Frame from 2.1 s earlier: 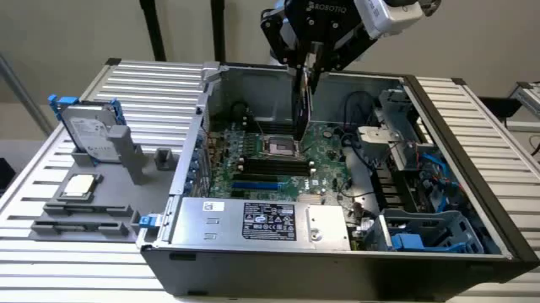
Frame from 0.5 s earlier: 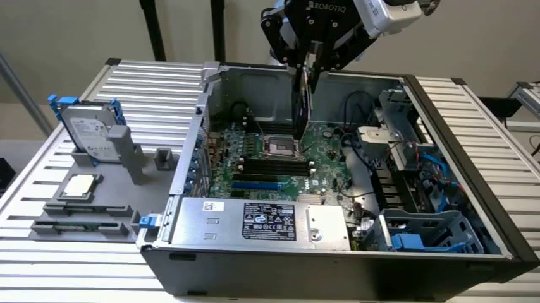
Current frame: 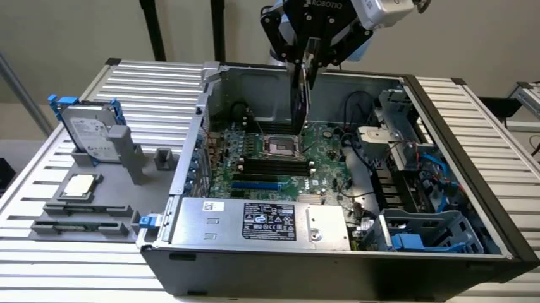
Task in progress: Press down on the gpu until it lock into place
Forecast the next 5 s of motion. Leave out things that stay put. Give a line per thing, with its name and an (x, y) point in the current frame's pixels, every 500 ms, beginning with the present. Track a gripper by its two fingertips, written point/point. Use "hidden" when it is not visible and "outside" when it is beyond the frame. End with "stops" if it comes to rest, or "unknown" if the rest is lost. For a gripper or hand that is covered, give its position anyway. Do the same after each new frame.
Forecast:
gripper: (308, 86)/(297, 85) (307, 87)/(296, 86) (306, 88)/(295, 89) (306, 90)/(295, 91) (305, 91)/(295, 92) (305, 92)/(295, 94) (304, 94)/(295, 96) (304, 95)/(295, 98) (303, 96)/(295, 100) stops

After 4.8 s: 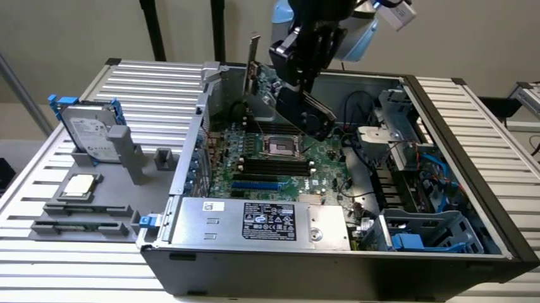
graphics card: (291, 104) (290, 105) (289, 106) (289, 107) (288, 109) (287, 110) (287, 111) (287, 112) (287, 113) (284, 116) (280, 119)
gripper: (303, 98)/(296, 102) (303, 99)/(297, 104) (302, 100)/(297, 105) (302, 101)/(298, 107) (302, 102)/(299, 108) (301, 104)/(299, 110) (301, 105)/(300, 111) (301, 107)/(301, 113) (301, 107)/(301, 114) (298, 109)/(299, 116) (293, 113)/(294, 120)

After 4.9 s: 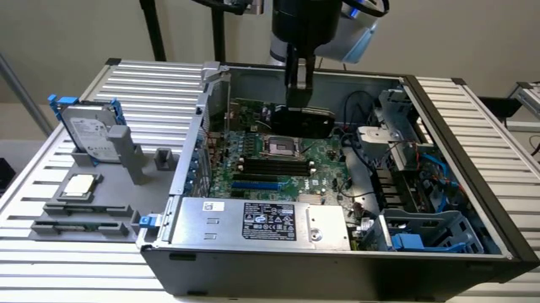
graphics card: (281, 118) (276, 123) (273, 129) (271, 135) (269, 140) (266, 145) (264, 149) (262, 152) (261, 156) (259, 159) (258, 161)
gripper: (295, 112)/(295, 119) (290, 116)/(290, 123) (288, 122)/(288, 129) (285, 128)/(285, 135) (283, 133)/(283, 141) (281, 137)/(280, 145) (278, 141)/(278, 148) (276, 144)/(276, 152) (275, 148)/(275, 156) (274, 152)/(274, 159) (273, 155)/(273, 163)

